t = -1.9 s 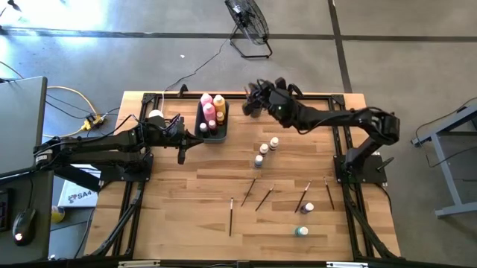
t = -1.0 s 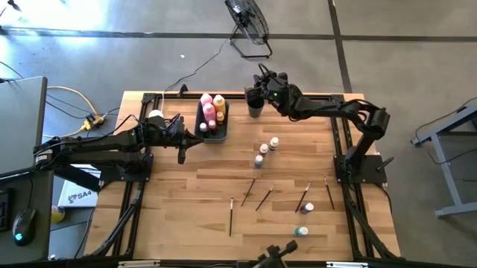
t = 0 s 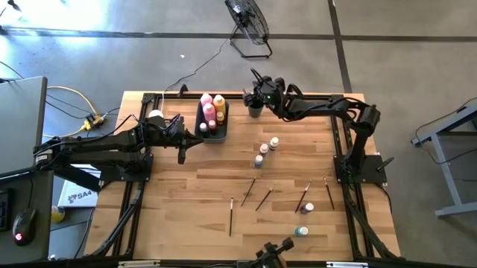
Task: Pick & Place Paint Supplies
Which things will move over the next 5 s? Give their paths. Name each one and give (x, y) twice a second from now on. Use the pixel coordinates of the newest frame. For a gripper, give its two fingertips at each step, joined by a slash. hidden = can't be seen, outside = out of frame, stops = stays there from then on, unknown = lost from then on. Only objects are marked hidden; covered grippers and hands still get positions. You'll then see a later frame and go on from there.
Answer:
robot's right gripper: (254, 82)/(254, 82) (251, 82)/(255, 80) (243, 85)/(247, 81) (239, 113)/(239, 107) (242, 132)/(241, 128) (251, 163)/(251, 163) (254, 163)/(254, 163) (255, 163)/(255, 163) (257, 160)/(257, 160) (262, 166)/(262, 166) (268, 159)/(268, 159)

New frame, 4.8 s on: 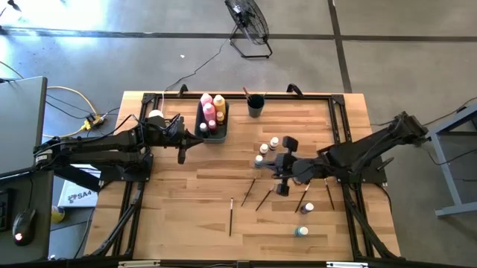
robot's left gripper: (204, 140)/(204, 140) (204, 140)/(204, 141) (211, 145)/(211, 146) (230, 151)/(230, 152) (241, 162)/(241, 162) (242, 163)/(242, 163) (241, 157)/(244, 167) (243, 171)/(243, 183) (242, 161)/(244, 173) (245, 155)/(248, 166) (257, 157)/(260, 168)
robot's right gripper: (264, 164)/(264, 164) (276, 154)/(276, 154) (292, 148)/(292, 148) stops

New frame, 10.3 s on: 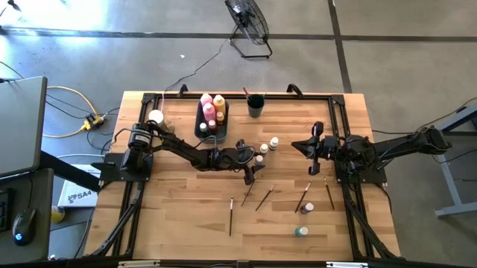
blue paint bottle with white cap: (259, 162) (259, 162) (259, 163) (259, 163) (255, 156) (236, 136) (229, 130) (222, 125) stops
robot's left gripper: (263, 155)/(266, 166) (263, 157)/(265, 164) (263, 158)/(264, 163) (263, 158)/(264, 163) (258, 150)/(260, 156) (237, 128)/(241, 133) (224, 120)/(228, 124) (221, 117)/(225, 121) stops

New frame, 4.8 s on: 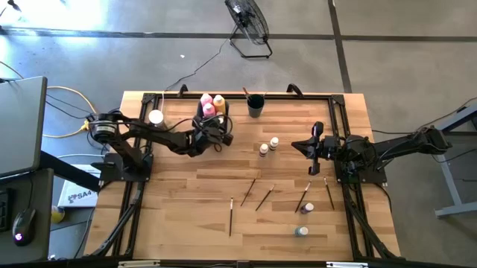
robot's left gripper: (220, 118)/(225, 121) (220, 119)/(225, 122) (223, 122)/(229, 126) (221, 120)/(227, 124) (221, 118)/(229, 123) (219, 114)/(230, 122) (225, 112)/(236, 122) (239, 126)/(246, 139) (247, 140)/(249, 155) (247, 139)/(250, 154) (257, 141)/(259, 155)

